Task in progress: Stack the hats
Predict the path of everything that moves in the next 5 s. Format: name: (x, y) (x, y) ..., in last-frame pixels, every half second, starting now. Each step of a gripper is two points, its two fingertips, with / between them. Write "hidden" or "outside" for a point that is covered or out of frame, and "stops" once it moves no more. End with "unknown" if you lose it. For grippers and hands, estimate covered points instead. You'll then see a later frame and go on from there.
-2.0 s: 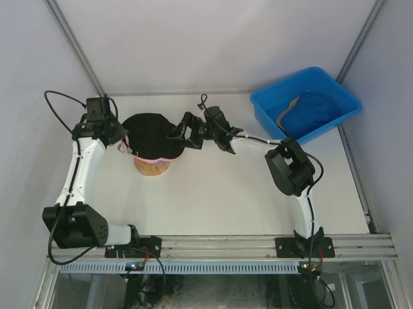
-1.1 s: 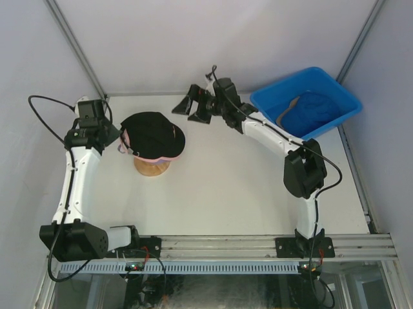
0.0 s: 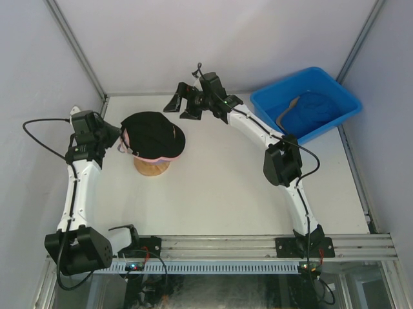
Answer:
pink cap: (152, 140) (152, 140) (152, 140) (154, 140) (157, 140) (159, 140) stops
robot's left gripper: (117, 133)/(119, 130) (117, 130)/(120, 126) (121, 125)/(123, 122) (123, 123)/(125, 120) (134, 111)/(136, 109) (134, 102)/(137, 97) (109, 106)/(110, 102) (121, 145)/(121, 144) (131, 140)/(131, 139) (136, 123)/(136, 122) (138, 118)/(138, 117)
robot's right gripper: (165, 111)/(180, 117) (165, 111)/(179, 117) (164, 111)/(179, 116) (164, 112)/(179, 117) (170, 120)/(185, 126) (181, 103)/(194, 110) (178, 100)/(188, 106) (168, 108)/(176, 115) (167, 116)/(175, 123) (178, 123)/(186, 131) (188, 106)/(195, 112)

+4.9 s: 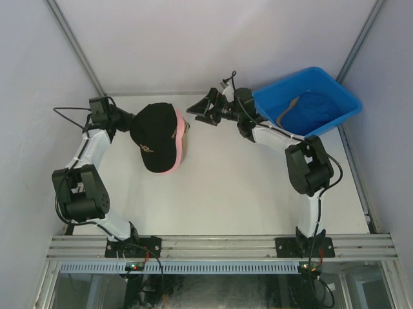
pink cap: (161, 140) (163, 140) (170, 140) stops
tan cap: (168, 141) (170, 141) (177, 143) (177, 143) (177, 143) (176, 142) (176, 143) (177, 144) stops
robot's left gripper: (138, 119)/(138, 117) (144, 112)/(144, 110) (157, 107)/(157, 106) (155, 108)/(156, 107) (140, 103)/(143, 100) (140, 118)/(142, 115) (144, 118)/(146, 116) (146, 117)/(147, 116) (144, 111)/(145, 110) (143, 112)/(144, 111) (113, 120)/(115, 117)
robot's right gripper: (188, 111)/(195, 118) (179, 99)/(185, 104) (180, 108)/(186, 114) (183, 109)/(188, 115) (178, 107)/(182, 114) (175, 108)/(179, 114) (170, 110)/(173, 115) (170, 115)/(172, 118) (167, 123)/(169, 124) (165, 128)/(167, 129) (154, 122)/(155, 123)

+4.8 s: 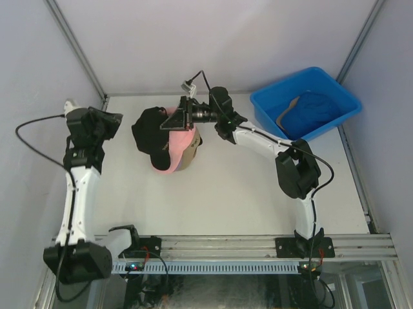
black cap: (152, 137) (148, 115) (144, 93) (142, 81) (143, 79) (147, 81) (143, 83) (138, 86) (131, 101) (116, 142) (105, 163)
robot's left gripper: (119, 118)/(121, 115) (108, 132)/(110, 128) (119, 140)/(119, 137) (152, 130)/(154, 129) (171, 133)/(168, 131) (171, 129)/(164, 128) (175, 141)/(167, 141) (176, 136)/(168, 134) (170, 131)/(161, 130) (163, 131)/(153, 130) (124, 150)/(124, 137)
robot's right gripper: (160, 128)/(162, 129) (147, 100)/(146, 102) (143, 69)/(142, 71) (138, 40)/(136, 43) (139, 37)/(137, 41) (133, 46)/(130, 50) (133, 45)/(130, 48) (129, 47)/(126, 50) (129, 51)/(126, 54) (134, 54)/(131, 58) (148, 89)/(155, 93)

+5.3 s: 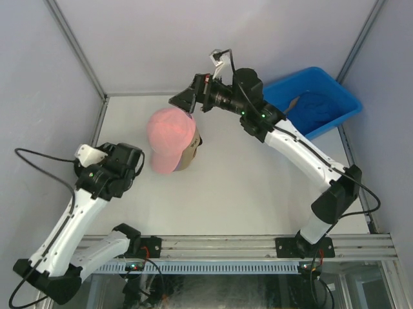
black cap: (105, 163) (105, 163) (105, 163) (105, 164) (104, 166) (103, 165) (107, 158) (114, 133) (140, 97) (172, 93) (189, 102)
robot's left gripper: (113, 176)/(123, 157) (112, 197)/(122, 178) (110, 194)/(117, 174) (103, 179)/(111, 160) (111, 170)/(111, 169) (101, 162)/(101, 162) (92, 148)/(92, 148) (100, 119)/(100, 119) (124, 81)/(124, 81) (152, 76)/(152, 76) (169, 81)/(169, 81)
robot's right gripper: (170, 100)/(185, 96) (207, 93)/(217, 97) (200, 99)/(208, 100) (197, 101)/(205, 101) (195, 100)/(202, 100) (192, 100)/(198, 100) (193, 101)/(198, 99) (188, 111)/(194, 109) (188, 122)/(193, 118) (199, 111)/(207, 105) (204, 105)/(212, 95)

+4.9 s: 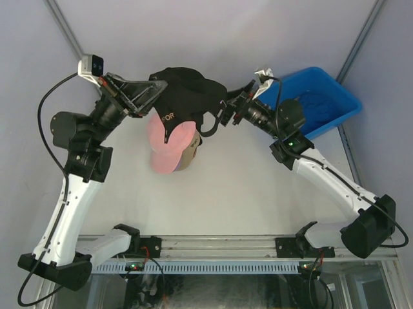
black cap: (187, 101) (196, 103) (209, 91) (234, 64) (238, 48) (229, 50) (219, 52) (210, 74) (209, 90) (192, 83) (175, 76)
robot's left gripper: (166, 81)/(166, 81) (176, 79)/(176, 79) (171, 72)/(167, 70) (154, 85)/(142, 80) (163, 109)/(158, 105) (180, 110)/(163, 101) (170, 99)/(145, 88) (165, 91)/(164, 90) (175, 94)/(175, 94) (148, 87)/(148, 87) (148, 85)/(148, 85)
robot's right gripper: (204, 104)/(212, 96) (201, 105)/(203, 100) (211, 101)/(211, 100) (228, 83)/(228, 82) (230, 60)/(229, 59) (219, 61)/(218, 60) (205, 68)/(205, 67) (188, 72)/(188, 71) (195, 83)/(193, 81) (209, 82)/(203, 84) (190, 100)/(191, 99)

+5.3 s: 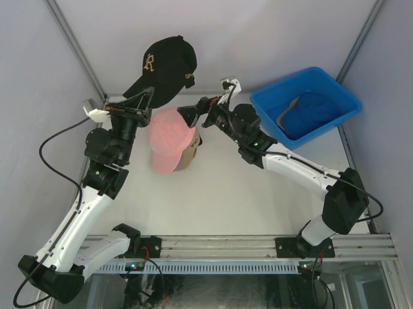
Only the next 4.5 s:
black cap: (164, 72) (165, 75) (166, 78) (168, 81) (165, 96) (159, 105) (159, 101) (163, 106) (162, 114) (162, 119)
robot's left gripper: (152, 87)/(152, 87) (152, 92)/(152, 92) (149, 93)/(149, 93) (153, 95)/(153, 95) (150, 115)/(150, 115) (146, 125)/(146, 125) (147, 118)/(147, 118) (153, 124)/(153, 124) (153, 130)/(153, 130) (152, 136)/(152, 136)
robot's right gripper: (178, 109)/(197, 103) (189, 97)/(215, 94) (181, 92)/(208, 87) (178, 89)/(205, 84) (193, 80)/(218, 78) (188, 86)/(211, 84) (186, 83)/(207, 83) (187, 93)/(206, 93) (191, 107)/(210, 106) (194, 107)/(212, 107)

